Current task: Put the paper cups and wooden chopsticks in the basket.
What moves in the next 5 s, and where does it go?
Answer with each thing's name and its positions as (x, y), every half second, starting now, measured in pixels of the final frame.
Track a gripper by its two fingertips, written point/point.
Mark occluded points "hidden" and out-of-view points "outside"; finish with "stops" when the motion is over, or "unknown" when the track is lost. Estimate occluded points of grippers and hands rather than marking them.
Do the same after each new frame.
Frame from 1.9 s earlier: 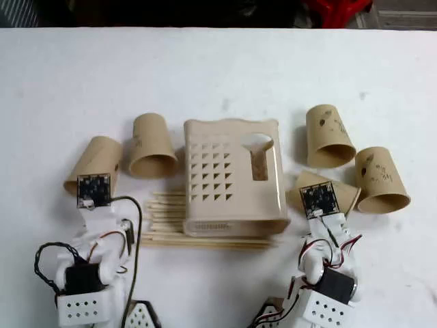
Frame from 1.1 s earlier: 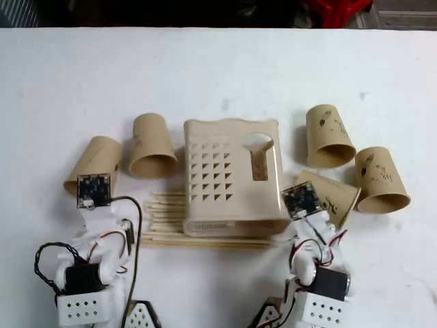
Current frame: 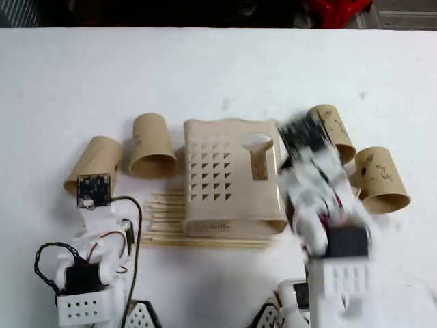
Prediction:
beige plastic basket: (235, 178) (235, 178) (235, 178) (238, 157) (247, 101) (259, 87) (229, 97) (227, 104) (226, 113) (232, 128) (237, 131)
right gripper: (285, 168)/(311, 159) (256, 152)/(285, 140) (258, 154)/(281, 146) (269, 136)/(291, 130) (290, 72)/(312, 70) (302, 61)/(333, 48) (268, 70)/(291, 57) (265, 83)/(286, 72) (262, 103)/(284, 93) (262, 139)/(294, 127) (263, 142)/(311, 129)

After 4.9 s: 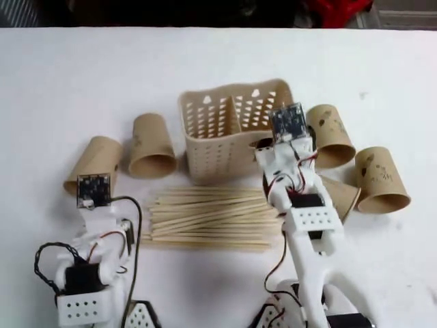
beige plastic basket: (236, 131) (241, 130) (243, 132) (244, 135) (244, 138) (244, 136) (241, 130) (243, 130) stops
left gripper: (100, 207)/(106, 207) (100, 207)/(106, 207) (100, 207)/(106, 207) (100, 207)/(106, 207) (94, 208)/(106, 212) (65, 197)/(101, 208) (49, 140)/(121, 145) (62, 140)/(130, 143) (75, 145)/(138, 147) (84, 158)/(143, 161) (86, 161)/(143, 163)
right gripper: (262, 142)/(310, 130) (268, 141)/(316, 128) (271, 146)/(319, 133) (273, 152)/(321, 140) (275, 153)/(324, 143) (275, 150)/(327, 143) (276, 147)/(327, 140) (307, 156)/(359, 144) (344, 171)/(391, 149) (374, 185)/(407, 148) (379, 189)/(407, 156)

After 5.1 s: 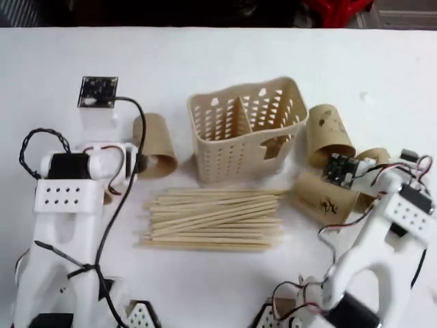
brown paper cup: (379, 182) (378, 183) (376, 182) (377, 182) (377, 186) (375, 156) (315, 104) (287, 55) (273, 85) (272, 96) (271, 107)
right gripper: (379, 189)/(406, 159) (377, 191)/(404, 165) (374, 202)/(399, 171) (374, 210)/(396, 168) (378, 209)/(405, 183) (385, 172)/(405, 161) (335, 108)/(348, 106) (311, 61)/(324, 57) (296, 83)/(309, 82) (300, 89)/(319, 86) (304, 95)/(329, 91)

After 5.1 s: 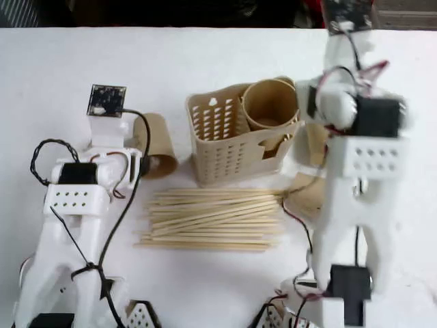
brown paper cup: (321, 201) (321, 201) (321, 201) (313, 194) (325, 190) (355, 169) (394, 148) (414, 143) (382, 89) (288, 65) (282, 72)
brown paper cup: (330, 137) (330, 137) (330, 137) (330, 137) (345, 128) (370, 91) (374, 60) (373, 44) stops
right gripper: (305, 96)/(331, 92) (345, 137)/(369, 126) (352, 181)/(376, 175) (333, 199)/(351, 199) (330, 197)/(343, 195) (361, 182)/(373, 181) (394, 167)/(406, 167) (409, 163)/(421, 163) (356, 109)/(376, 106) (281, 72)/(300, 66) (277, 78)/(295, 71)

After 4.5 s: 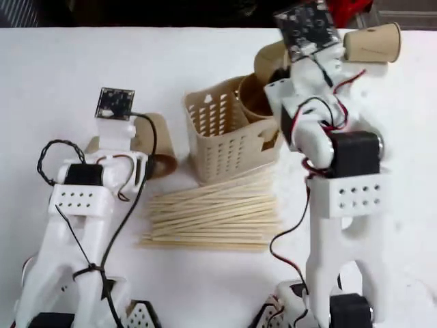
brown paper cup: (288, 65) (282, 72) (275, 78) (269, 85) (267, 93) stops
left gripper: (96, 161)/(152, 168) (96, 161)/(152, 168) (96, 161)/(152, 168) (96, 161)/(152, 168) (96, 161)/(152, 168) (90, 157)/(145, 163) (105, 147)/(143, 169) (124, 151)/(152, 171) (130, 146)/(157, 163) (134, 141)/(159, 154) (134, 135)/(157, 146)
right gripper: (281, 72)/(300, 66) (277, 78)/(295, 71) (274, 84)/(289, 75) (275, 90)/(290, 79) (297, 98)/(320, 79) (349, 118)/(371, 111) (341, 179)/(355, 176) (321, 215)/(329, 213) (317, 220)/(324, 219) stops

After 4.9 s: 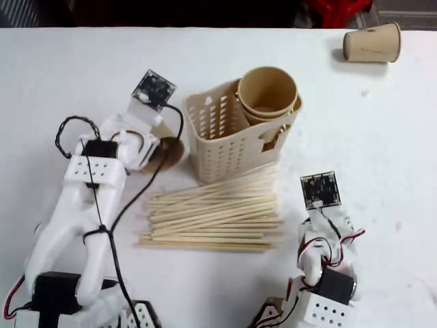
brown paper cup: (373, 44) (373, 44) (373, 44) (367, 54) (336, 106) (312, 148) stops
brown paper cup: (157, 142) (153, 145) (148, 148) (145, 150) (148, 150) (149, 148) (145, 143) (138, 119) (178, 85) (228, 82) (261, 102)
left gripper: (137, 137)/(160, 148) (123, 128)/(144, 137) (109, 119)/(128, 127) (101, 116)/(118, 125) (110, 134)/(130, 147) (119, 148)/(139, 163) (127, 143)/(140, 152) (118, 116)/(130, 122) (150, 80)/(164, 87) (197, 79)/(213, 88) (234, 103)/(248, 111)

